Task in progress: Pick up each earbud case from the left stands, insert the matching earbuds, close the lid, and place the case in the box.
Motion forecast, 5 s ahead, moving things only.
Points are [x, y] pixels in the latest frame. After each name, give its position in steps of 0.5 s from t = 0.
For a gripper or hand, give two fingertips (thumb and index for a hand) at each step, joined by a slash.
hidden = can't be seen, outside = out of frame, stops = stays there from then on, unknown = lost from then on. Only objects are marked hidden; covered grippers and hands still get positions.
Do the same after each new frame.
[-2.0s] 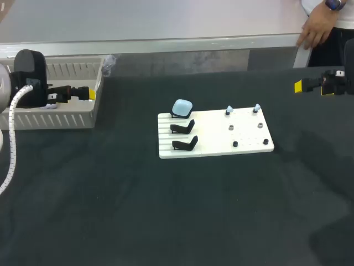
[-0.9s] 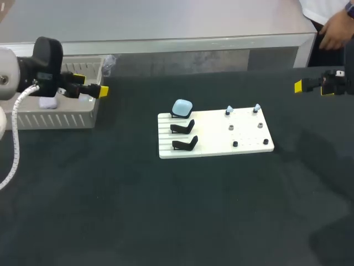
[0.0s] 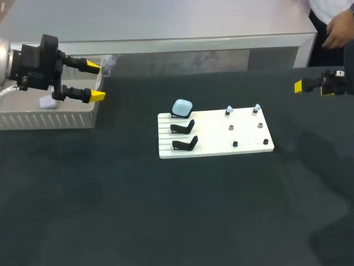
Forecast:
human hand with wristwatch: [327, 32]/[321, 48] outside [307, 45]/[312, 60] [272, 29]/[278, 50] [279, 29]/[282, 50] [282, 29]/[284, 50] [289, 31]/[289, 51] [303, 35]/[303, 54] [318, 40]/[317, 57] [327, 43]/[325, 59] outside
robot's left gripper: [100, 71]/[104, 95] [130, 79]/[133, 102] [156, 88]/[158, 108] [159, 88]/[161, 108] [164, 95]/[168, 115] [173, 96]/[175, 117] [179, 99]/[180, 117] [182, 103]/[183, 116] [183, 106]/[183, 115] stops

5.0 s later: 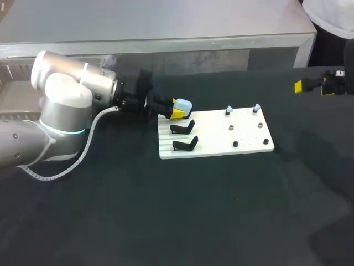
light blue earbud case: [182, 108] [178, 102] [189, 86] [202, 83] [213, 81] [213, 81] [212, 82] [208, 81] [201, 79] [194, 76] [189, 75]
human hand with wristwatch: outside outside [305, 18]/[308, 40] [296, 9]/[300, 24] [287, 1]/[291, 10] outside outside outside outside outside outside
robot's left gripper: [183, 109]/[183, 114] [180, 103]/[180, 108] [189, 87]/[189, 92] [207, 81]/[207, 87] [215, 81]/[215, 87] [215, 82]/[215, 88] [213, 83]/[213, 89] [212, 84]/[212, 90] [201, 79]/[201, 85] [195, 79]/[196, 85] [191, 76]/[192, 82]
robot's right gripper: [297, 90]/[322, 92] [297, 90]/[322, 92] [293, 91]/[317, 93] [253, 101]/[278, 99] [230, 95]/[254, 92] [218, 92]/[241, 89] [218, 88]/[242, 86] [218, 82]/[242, 80] [233, 84]/[259, 78] [256, 94]/[284, 85] [261, 97]/[290, 88]

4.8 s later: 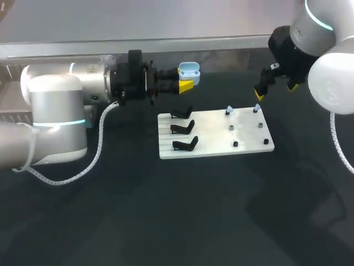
robot's right gripper: [261, 97]/[289, 88] [261, 97]/[289, 88] [266, 99]/[294, 90] [258, 108]/[286, 95] [248, 113]/[276, 100] [249, 114]/[272, 103] [253, 112]/[266, 107] [253, 111]/[265, 107] [254, 111]/[265, 107] stops

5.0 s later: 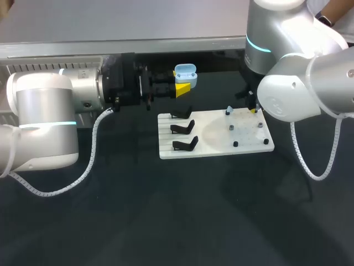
light blue earbud: [257, 108] [257, 99] [256, 91] [251, 87] [246, 83] [240, 81] [235, 79] [223, 75] [208, 69] [195, 65] [191, 66]
robot's right gripper: [254, 111]/[262, 108] [256, 107]/[261, 105] [253, 91]/[259, 89] [254, 86]/[260, 83] [248, 84]/[255, 83] [237, 84]/[243, 85] [231, 80]/[237, 83] [231, 81]/[237, 83] [211, 73]/[218, 75] [193, 66]/[200, 67] [189, 66]/[195, 68]

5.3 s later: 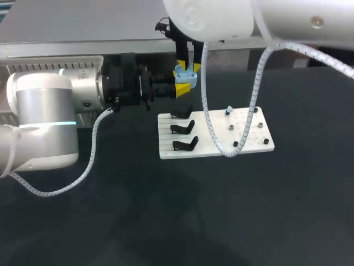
robot's right gripper: [189, 69]/[195, 70] [189, 69]/[195, 71] [189, 71]/[195, 72] [189, 71]/[196, 73] [189, 75]/[196, 76] [184, 73]/[198, 76] [184, 68]/[209, 73] [204, 76]/[242, 82] [220, 83]/[257, 90] [221, 85]/[258, 92] [216, 97]/[249, 108]

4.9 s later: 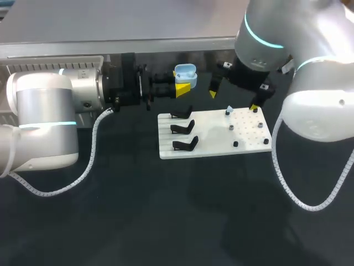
light blue earbud: [230, 110] [230, 110] [230, 110] [230, 110] [230, 110] [230, 110] [230, 110] [230, 110] [230, 110] [232, 106] [237, 98]
robot's right gripper: [217, 96]/[251, 107] [216, 101]/[247, 112] [218, 106]/[247, 118] [220, 106]/[243, 115] [223, 109]/[237, 115] [224, 110]/[237, 115] [225, 110]/[236, 116] [225, 110]/[235, 114] [228, 111]/[233, 114] [228, 107]/[234, 109] [235, 100]/[241, 101]

